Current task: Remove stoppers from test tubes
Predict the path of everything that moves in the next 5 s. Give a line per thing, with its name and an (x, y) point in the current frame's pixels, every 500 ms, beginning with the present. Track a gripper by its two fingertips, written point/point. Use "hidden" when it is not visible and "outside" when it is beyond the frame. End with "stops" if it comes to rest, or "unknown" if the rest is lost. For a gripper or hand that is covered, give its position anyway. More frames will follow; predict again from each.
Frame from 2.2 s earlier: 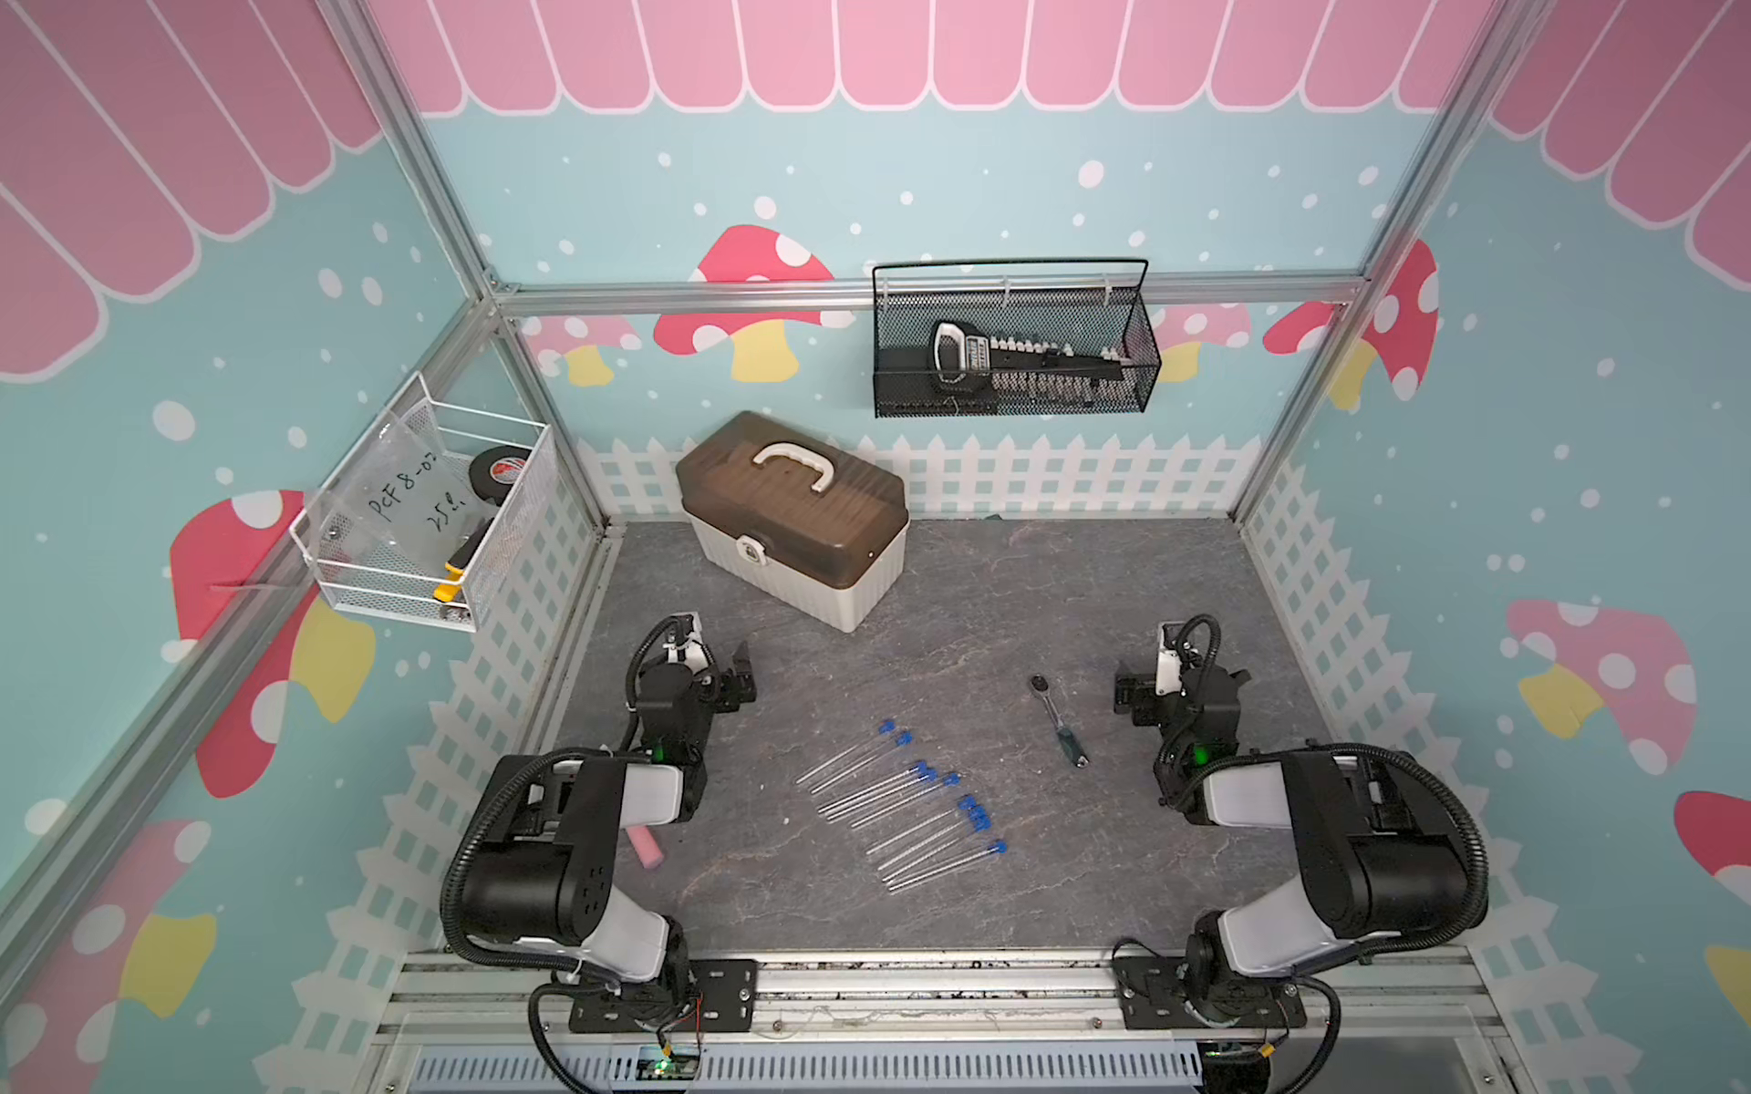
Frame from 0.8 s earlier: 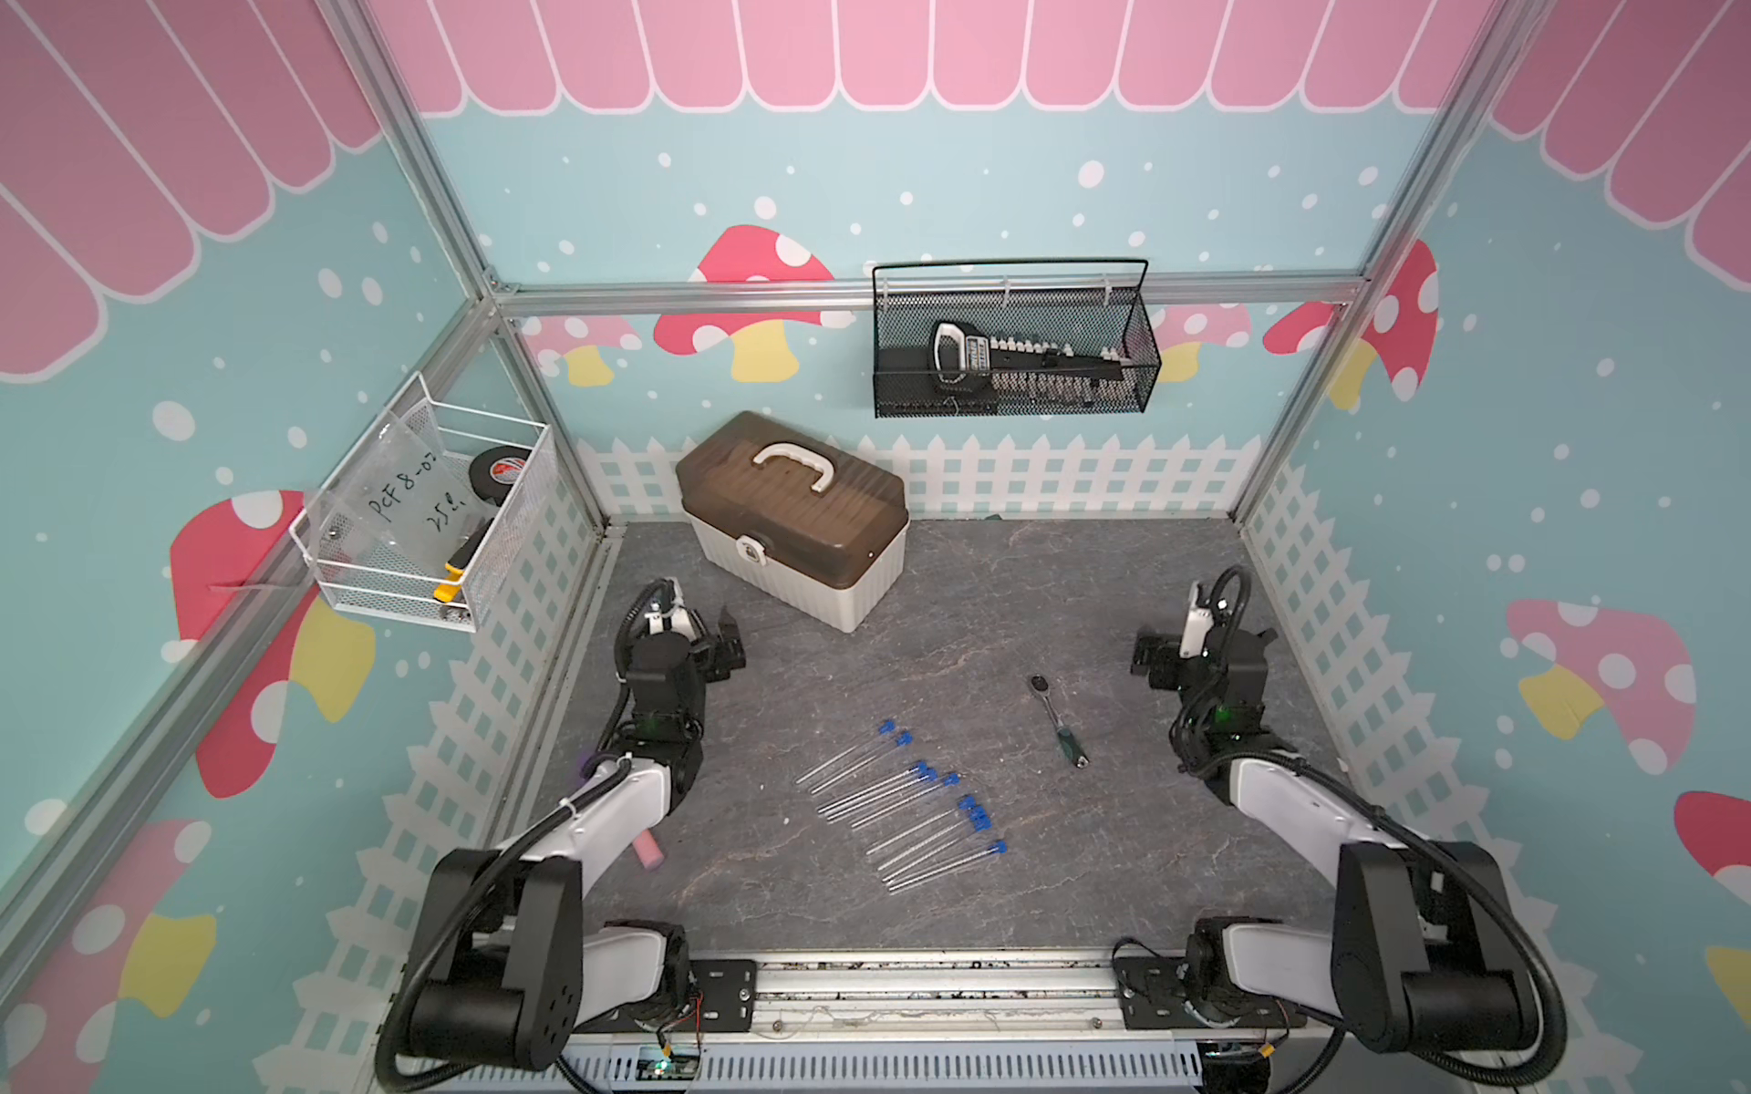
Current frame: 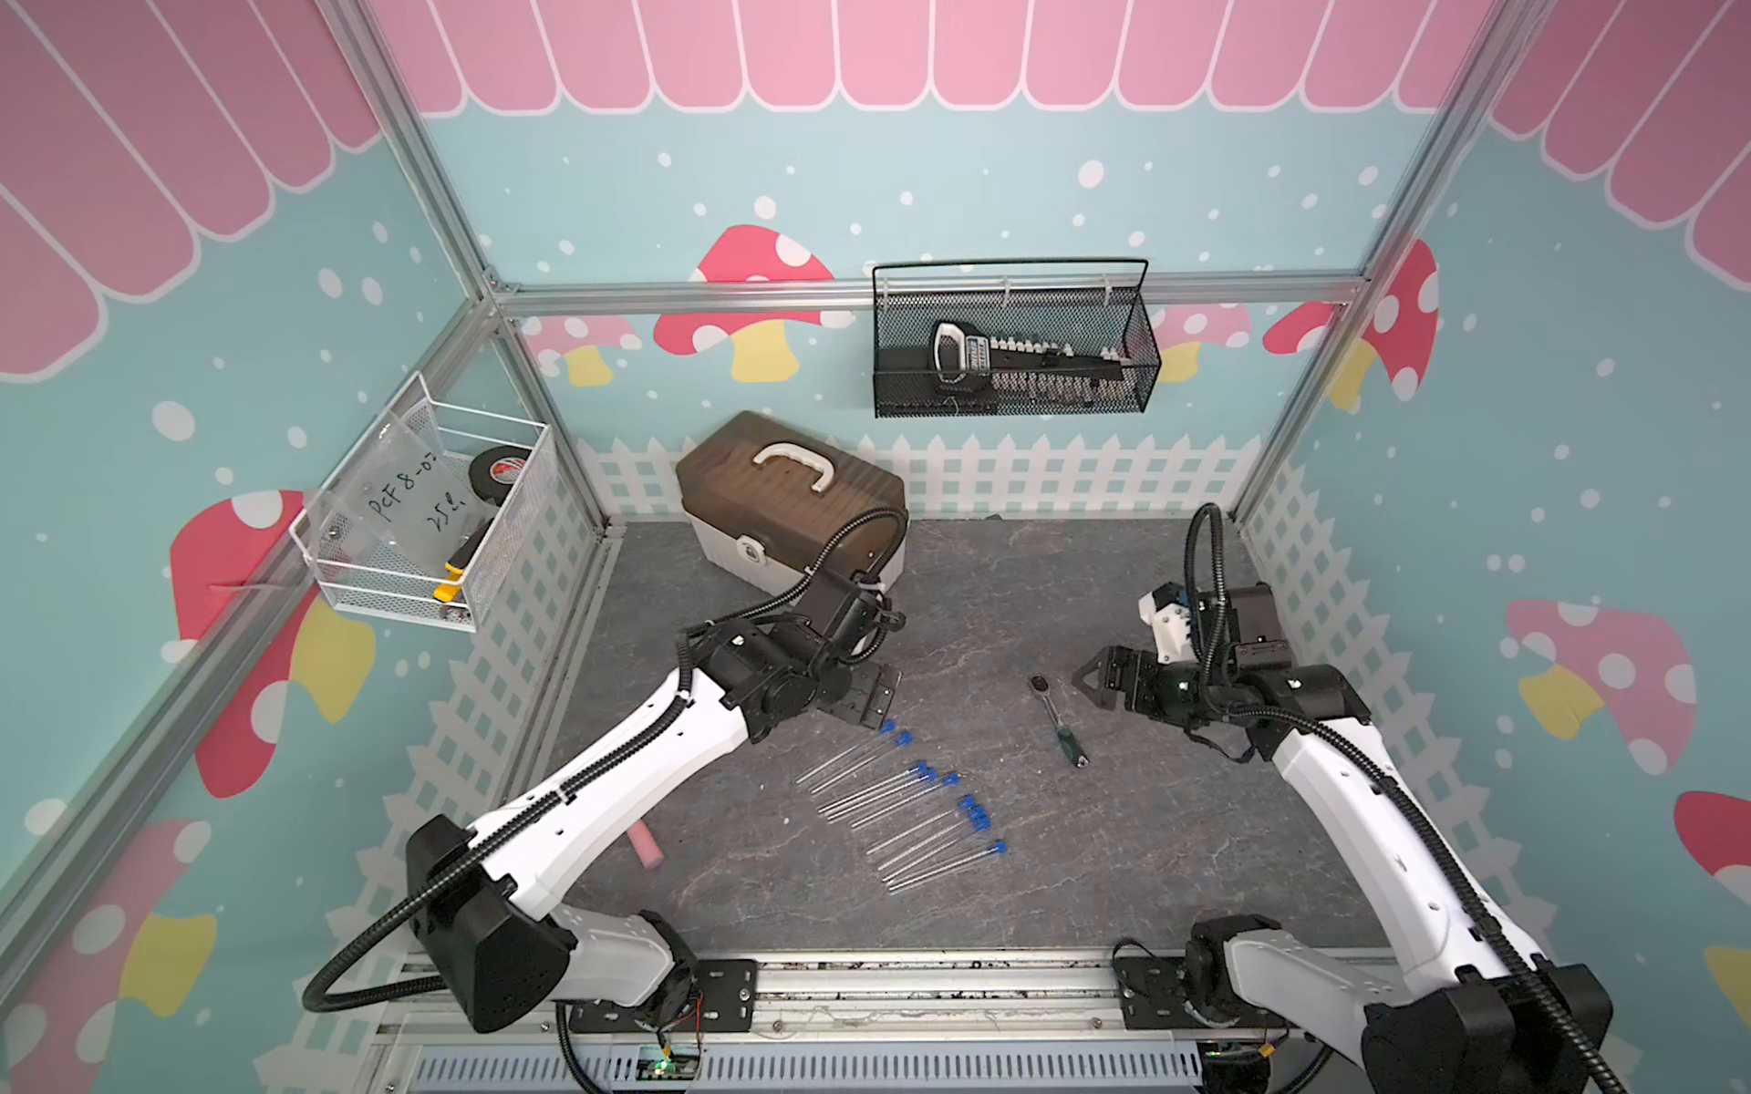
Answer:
clear test tube: (840, 755) (840, 755) (838, 750) (836, 746) (835, 741) (842, 724) (899, 693) (965, 683) stops
blue stopper: (886, 725) (886, 725) hidden hidden hidden hidden hidden (988, 610) hidden (1008, 631) (1011, 623)
robot's left gripper: (817, 661)/(884, 689) (816, 719)/(864, 747) (824, 725)/(862, 746) (824, 730)/(853, 747) (838, 729)/(851, 736) (843, 727)/(846, 728) (907, 650)/(911, 651) (981, 668)/(984, 669) stops
robot's right gripper: (1077, 678)/(1132, 692) (1059, 695)/(1112, 710) (1055, 699)/(1108, 714) (1053, 697)/(1106, 712) (1054, 693)/(1107, 709) (1052, 687)/(1106, 704) (1025, 646)/(1066, 659) (1007, 625)/(1035, 636) (989, 636)/(1007, 645) (984, 634)/(996, 641) (990, 623)/(994, 627)

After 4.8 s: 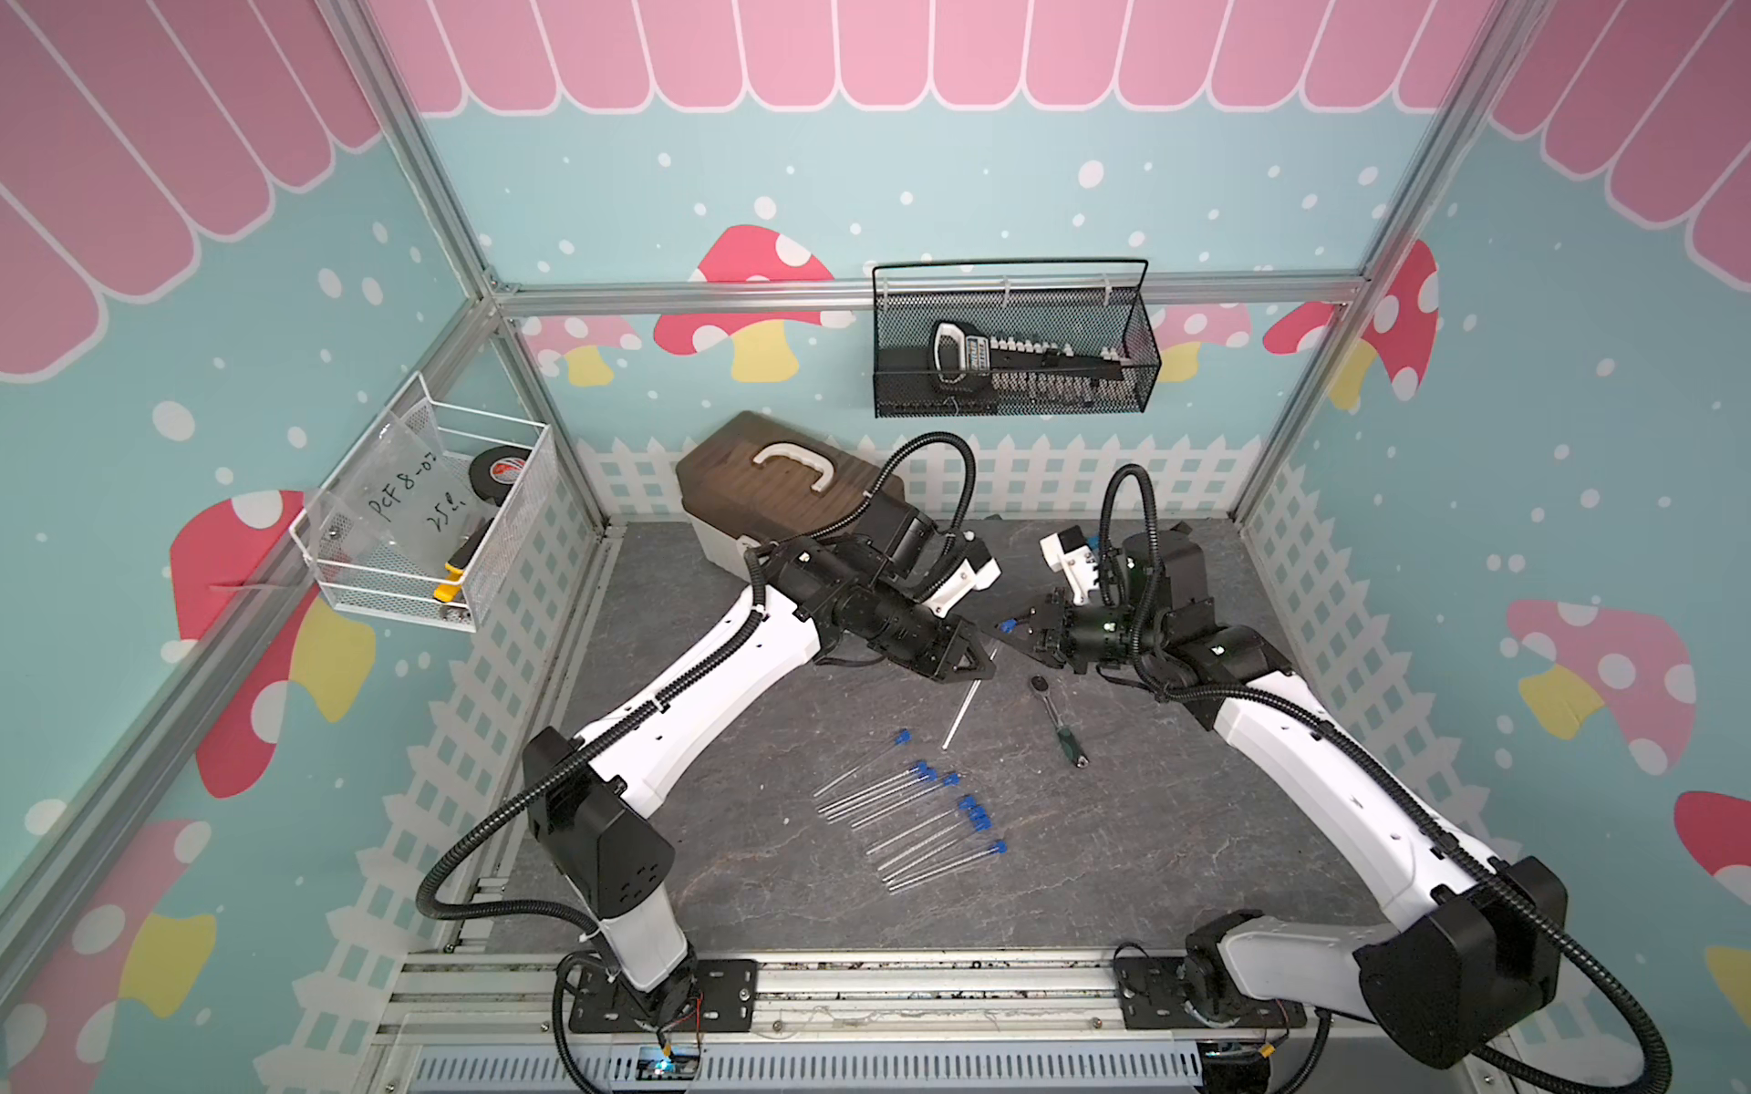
clear test tube: (974, 692) (974, 681) (966, 670) (964, 672) (941, 676) (939, 685) (937, 687) (935, 688) (933, 689) (931, 690) (919, 694)
blue stopper: (1010, 626) (1012, 618) (1012, 610) (1012, 614) (988, 621) (990, 650) (990, 658) (989, 660) stops
robot's left gripper: (983, 671)/(986, 673) (956, 661)/(1009, 681) (969, 674)/(987, 681) (980, 669)/(982, 670) (956, 674)/(959, 676) (943, 686)/(945, 690) (941, 692)/(943, 696) (937, 693)/(939, 698) (935, 697)/(937, 701) (931, 696)/(933, 700) (921, 699)/(923, 703)
robot's right gripper: (986, 625)/(990, 628) (991, 617)/(995, 620) (988, 607)/(991, 611) (984, 611)/(989, 618) (999, 597)/(1029, 620) (997, 647)/(1016, 670) (985, 650)/(996, 666) (982, 652)/(990, 662) (979, 655)/(985, 664) stops

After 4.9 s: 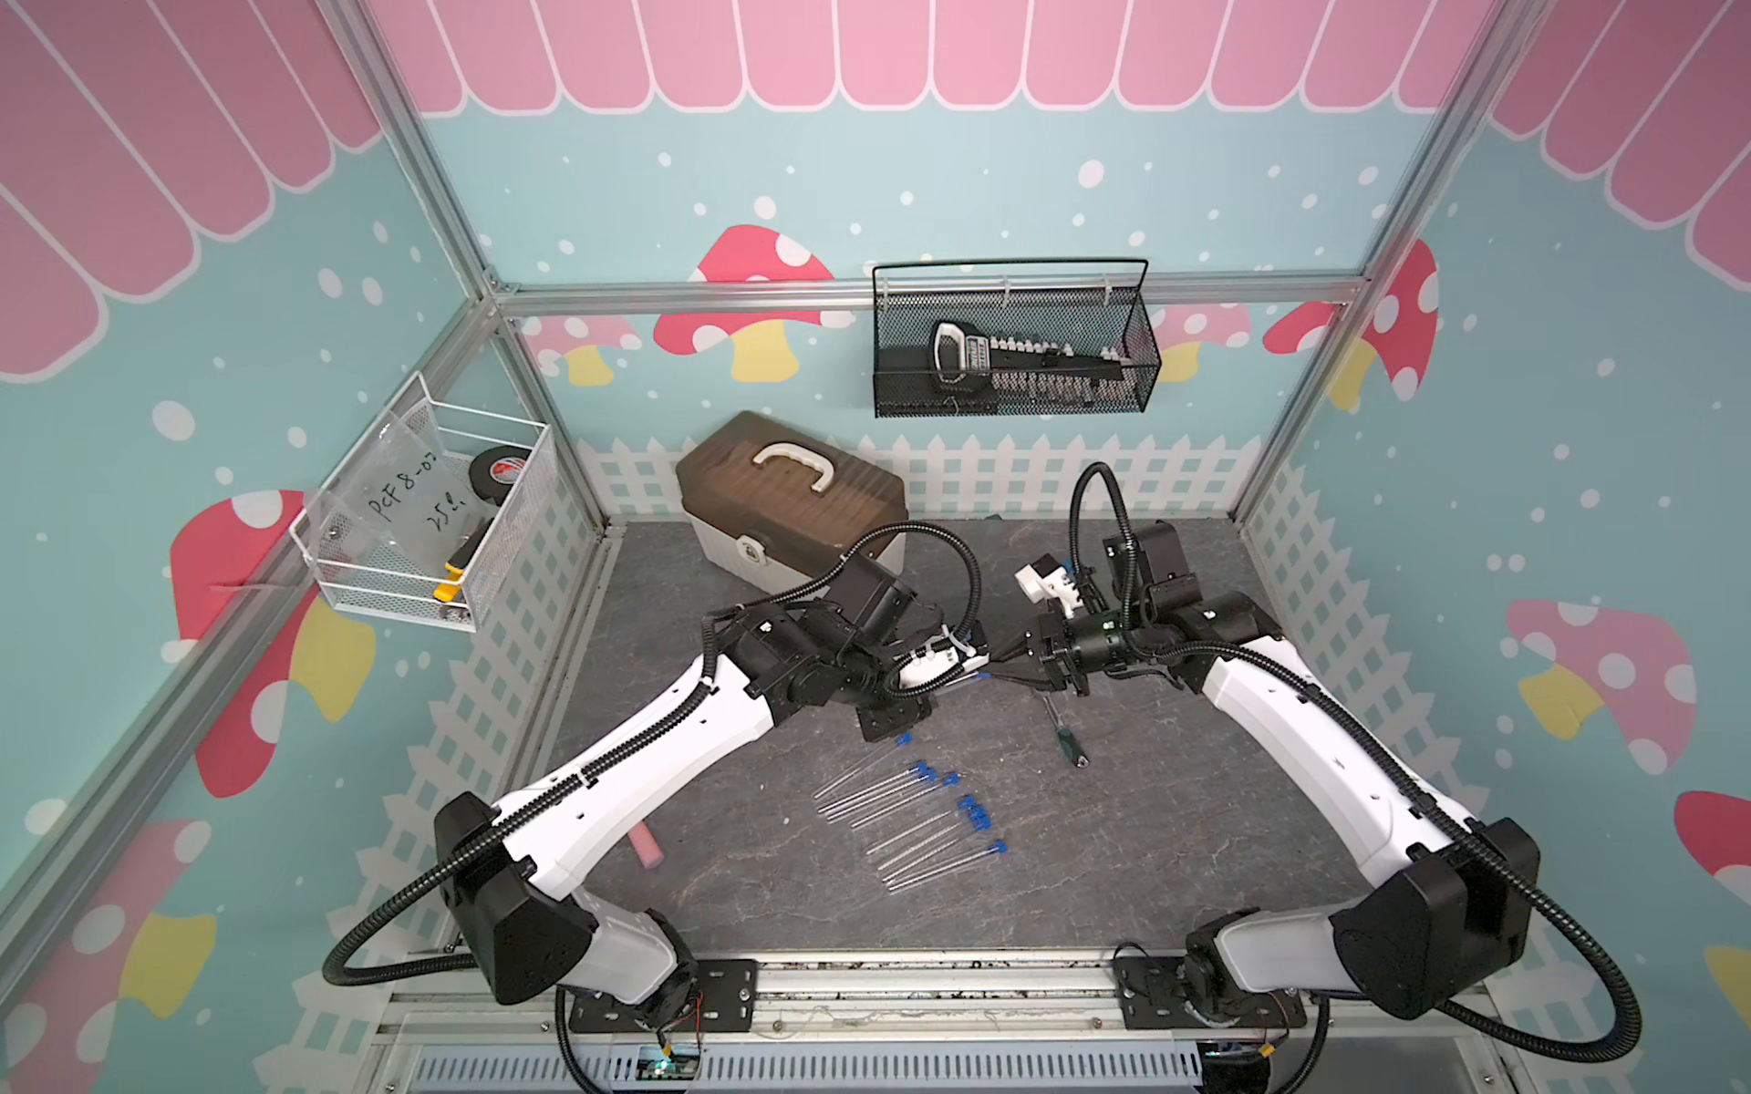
robot's left gripper: (925, 694)/(927, 699) (898, 702)/(900, 706) (905, 706)/(907, 711) (905, 707)/(907, 711) (904, 706)/(905, 710) (913, 698)/(915, 703) (920, 693)/(921, 698) (888, 697)/(889, 702) stops
robot's right gripper: (981, 665)/(984, 668) (1000, 667)/(1009, 682) (962, 674)/(975, 693) (952, 674)/(960, 685) (952, 677)/(955, 681) (966, 670)/(968, 674) (976, 665)/(977, 669) (998, 673)/(998, 674) (956, 664)/(969, 685) (944, 666)/(951, 679) (940, 671)/(943, 675)

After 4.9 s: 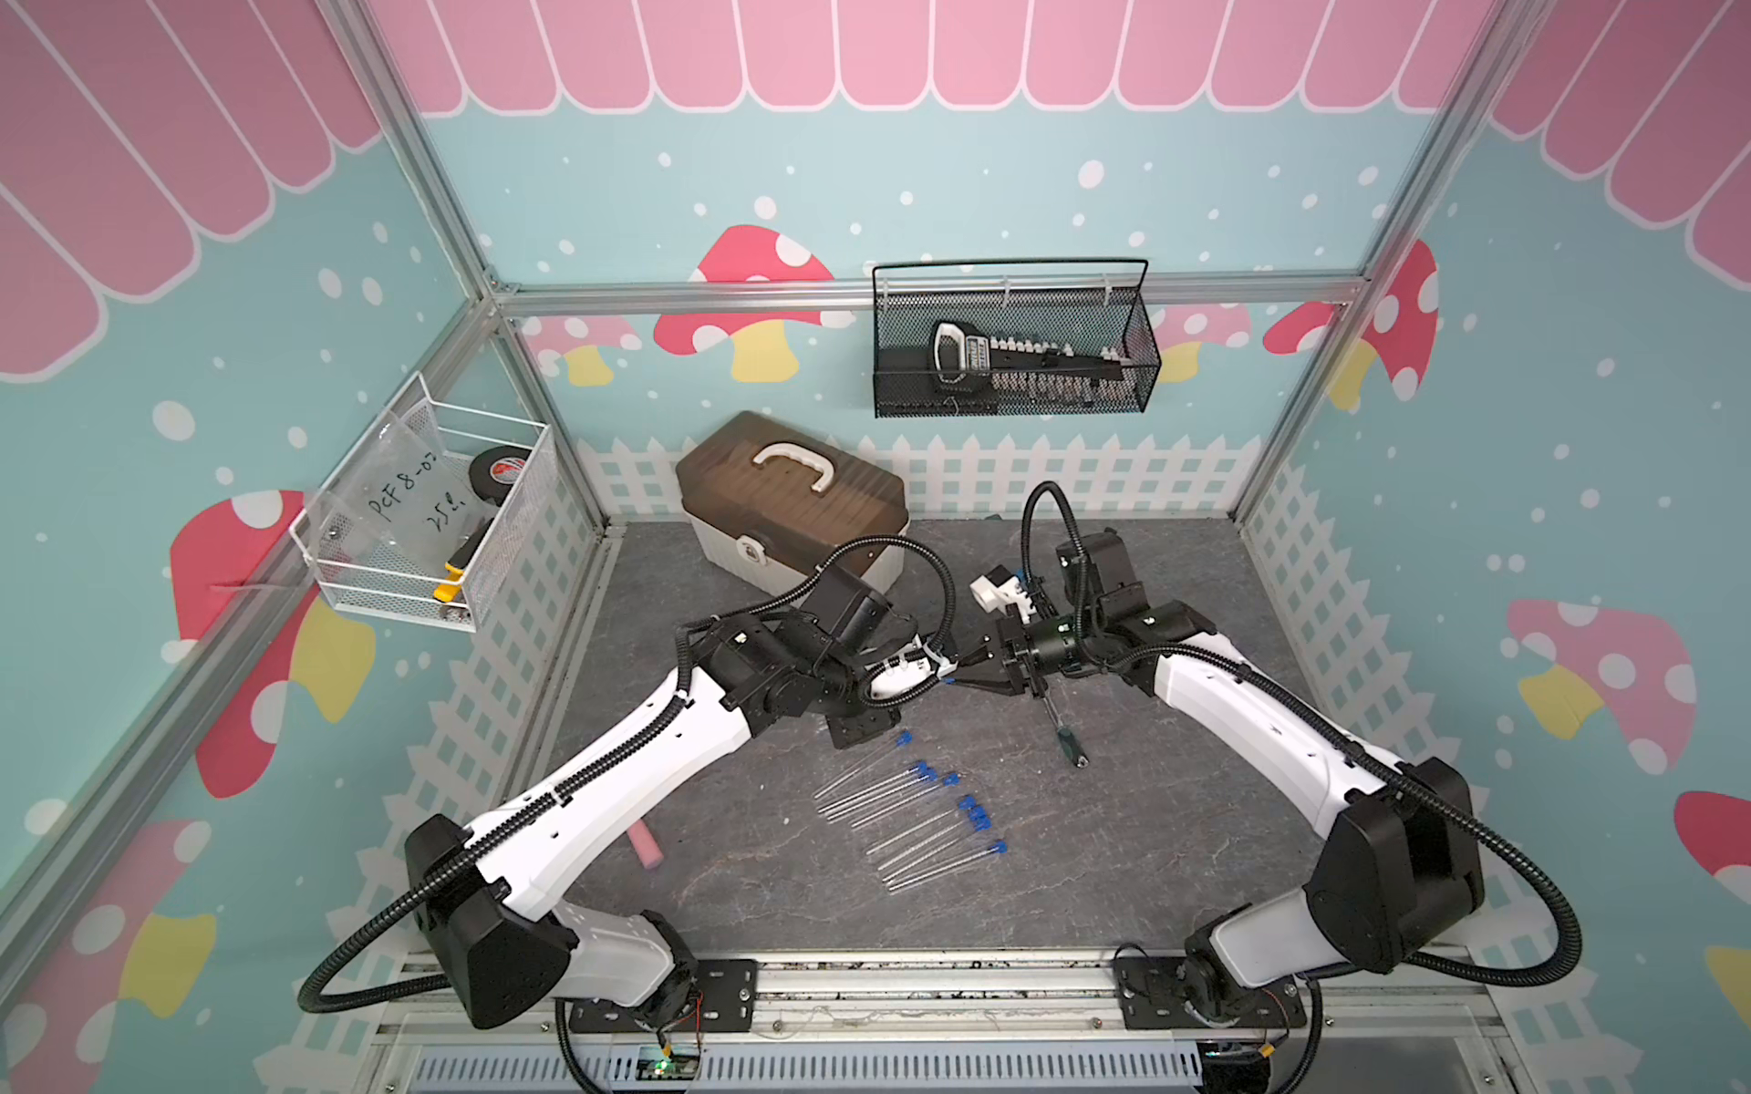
robot's left gripper: (891, 698)/(892, 703) (891, 699)/(892, 703) (896, 699)/(898, 703) (909, 679)/(911, 683) (919, 667)/(920, 671) (896, 689)/(898, 693) (935, 693)/(937, 696) stops
robot's right gripper: (940, 670)/(944, 676) (942, 673)/(944, 677) (950, 673)/(952, 675) (963, 646)/(965, 649) (975, 631)/(976, 634) (998, 600)/(999, 604) (1000, 635)/(1021, 642) (995, 633)/(998, 637) (973, 637)/(973, 639) stops

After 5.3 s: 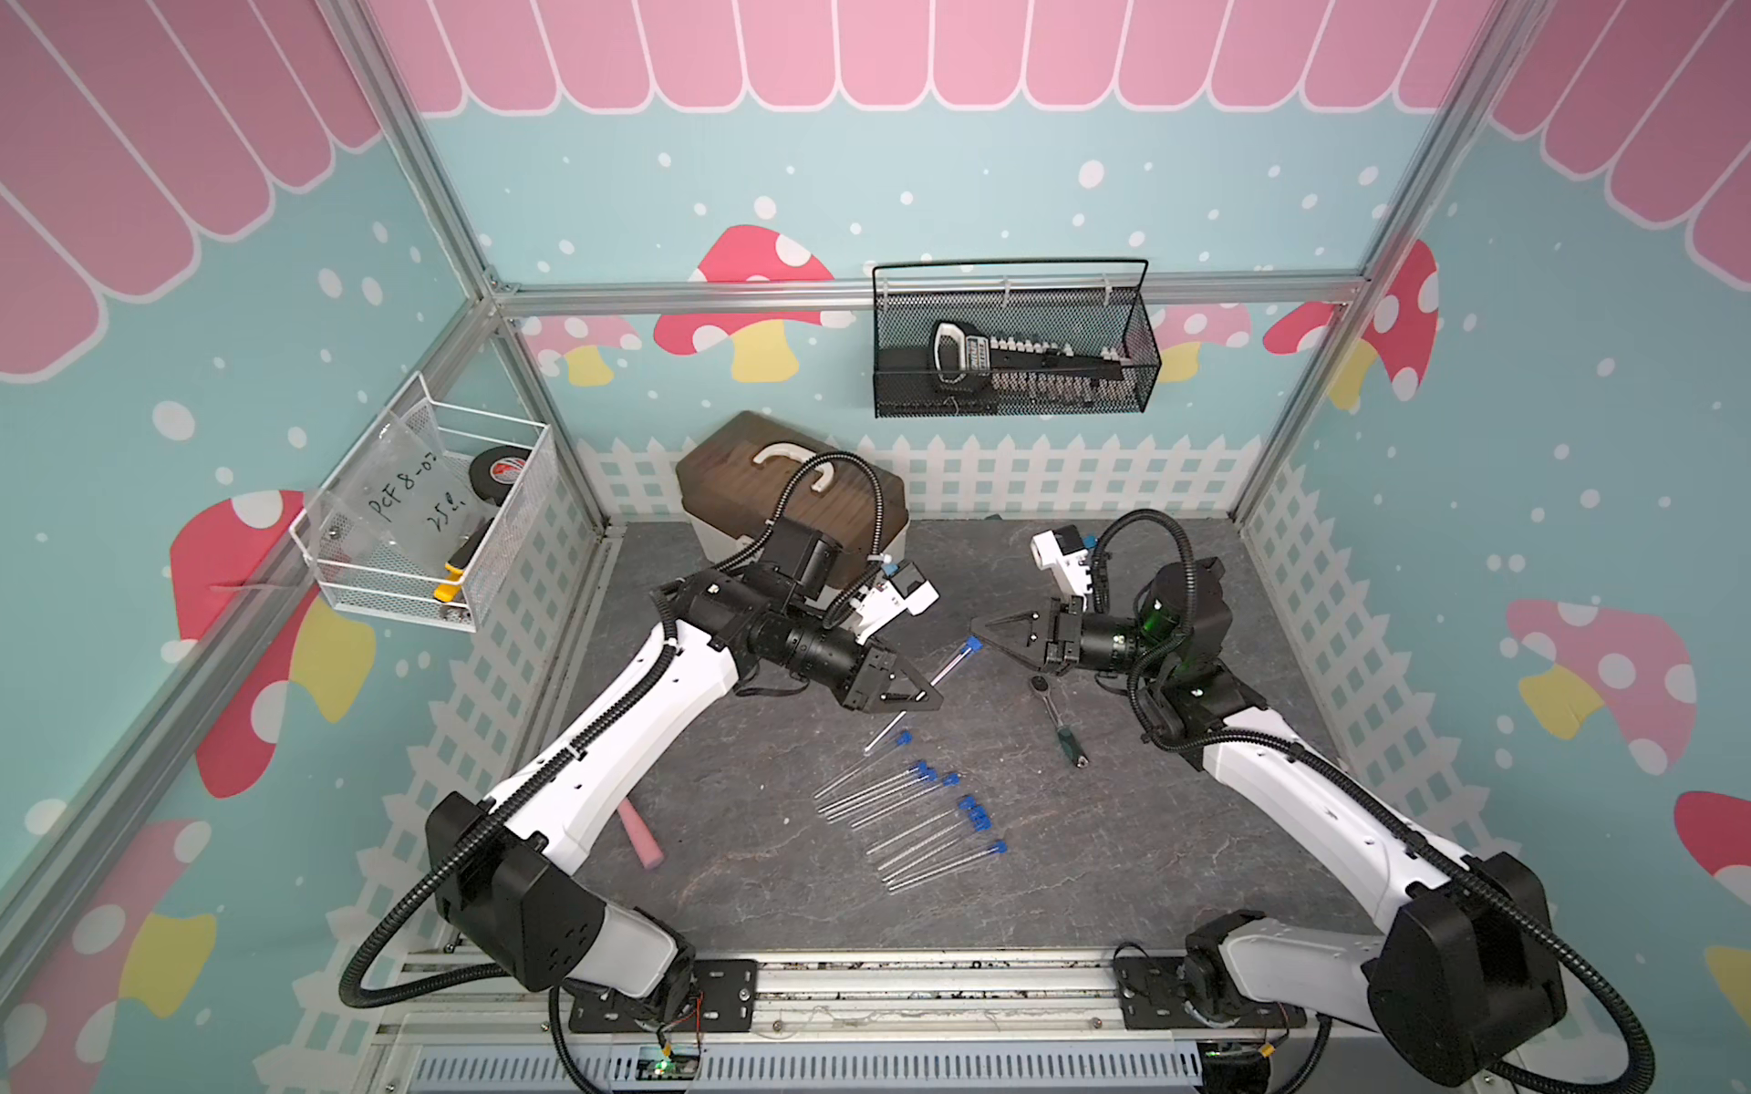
clear test tube: (916, 700) (916, 697) (915, 699) (914, 698) (916, 688) (919, 677) (914, 689) (893, 690) (863, 682) hidden hidden
blue stopper: (971, 643) (971, 642) (970, 643) (971, 640) (976, 633) (981, 625) (1014, 597) (1017, 621) (998, 681) (982, 709) (953, 716)
robot's left gripper: (933, 701)/(934, 703) (934, 695)/(935, 697) (933, 696)/(934, 698) (932, 696)/(934, 698) (937, 685)/(939, 687) (935, 676)/(937, 678) (940, 670)/(941, 673) (917, 701)/(919, 703) (871, 690)/(874, 691) (899, 678)/(902, 680) (909, 673)/(924, 683)
robot's right gripper: (972, 622)/(971, 626) (961, 627)/(959, 633) (957, 630)/(957, 632) (960, 629)/(960, 632) (976, 626)/(978, 628) (975, 612)/(974, 615) (986, 612)/(987, 614) (1028, 567)/(1030, 569) (994, 670)/(998, 673) (977, 713)/(981, 717) (949, 705)/(953, 709)

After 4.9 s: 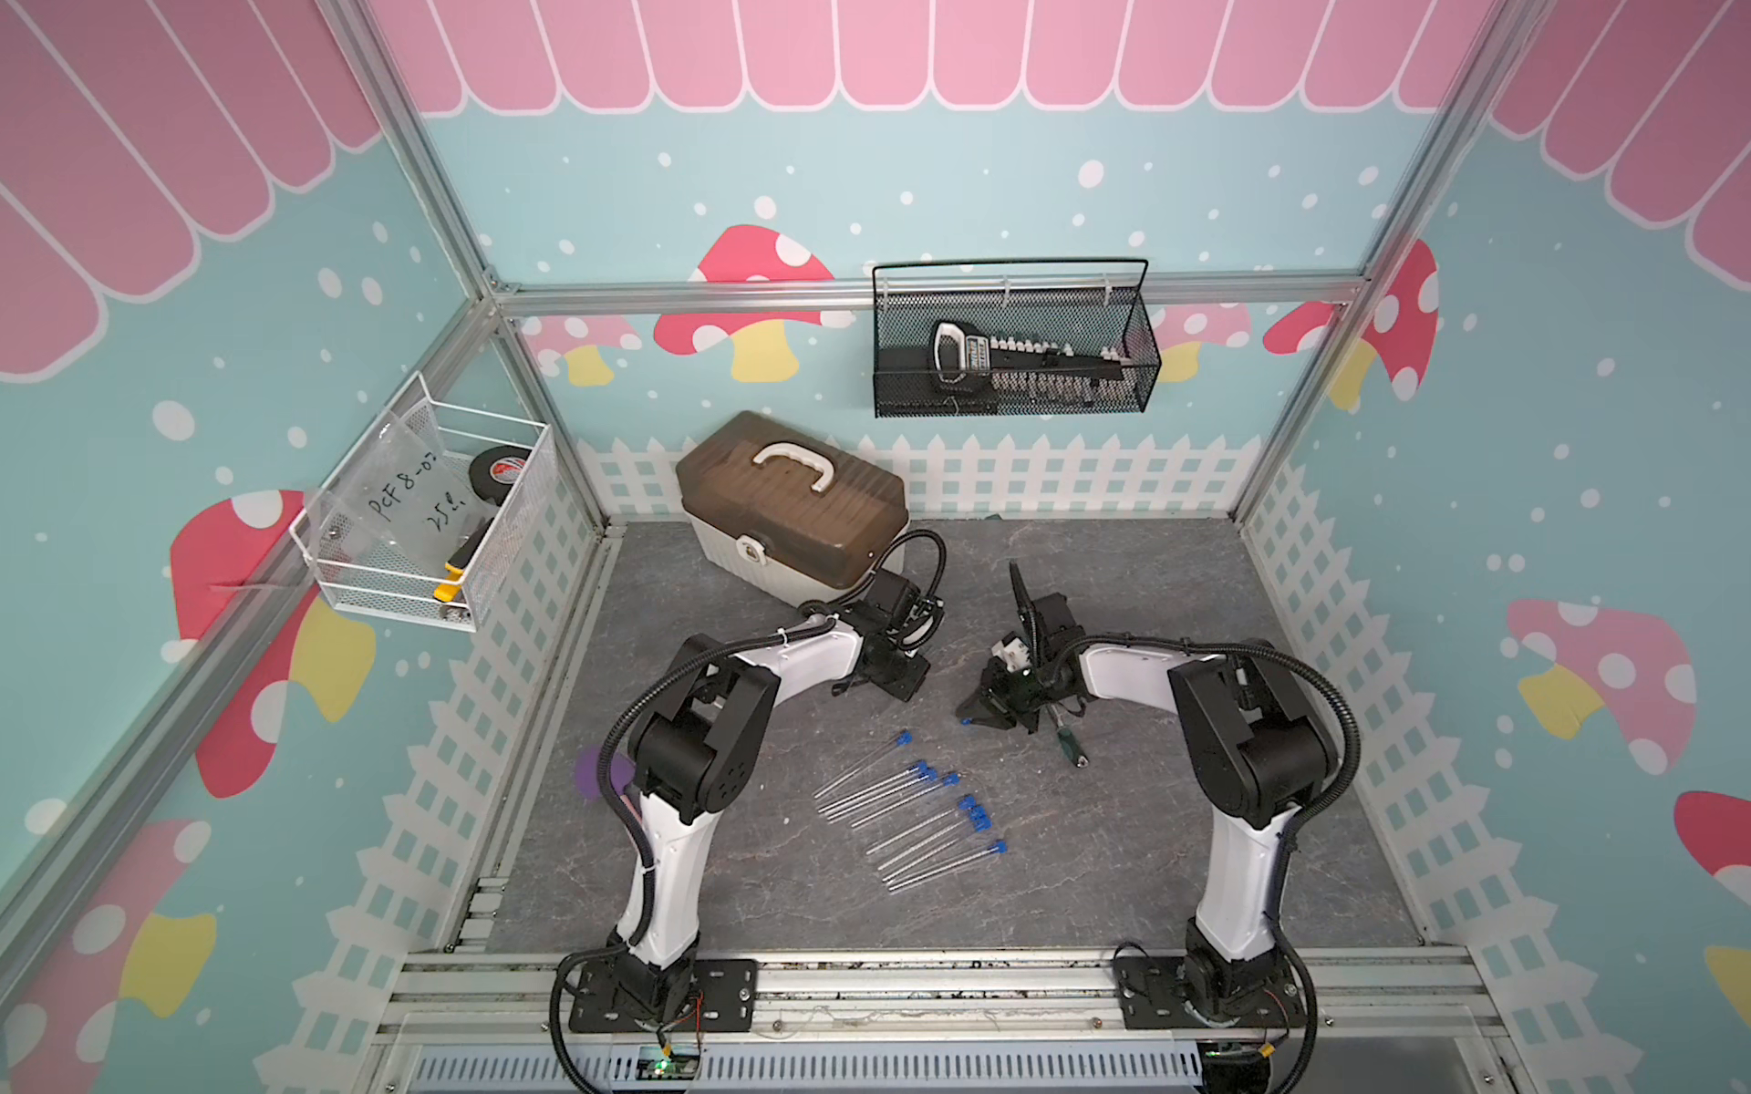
blue stopper: (966, 719) (919, 706) (885, 722) hidden hidden hidden hidden hidden hidden (873, 728) hidden
clear test tube: (856, 766) (856, 766) (856, 766) (856, 766) (856, 766) (856, 766) (864, 749) (879, 735) (925, 730) stops
blue stopper: (903, 736) (903, 736) (903, 736) (903, 736) (903, 736) (903, 736) (906, 713) (918, 691) (966, 670) stops
robot's left gripper: (909, 675)/(918, 681) (902, 670)/(919, 679) (862, 683)/(881, 692) (854, 753)/(872, 762) (852, 761)/(870, 770) (862, 755)/(875, 763) (867, 754)/(872, 757) (894, 716)/(898, 719) (934, 717)/(937, 720) stops
robot's right gripper: (959, 714)/(963, 717) (938, 686)/(953, 701) (947, 669)/(964, 681) (959, 714)/(977, 724) (965, 721)/(983, 731) (967, 719)/(985, 728) (967, 721)/(986, 730) (966, 688)/(987, 698) (967, 650)/(988, 660) (953, 657)/(967, 665) (951, 654)/(954, 656)

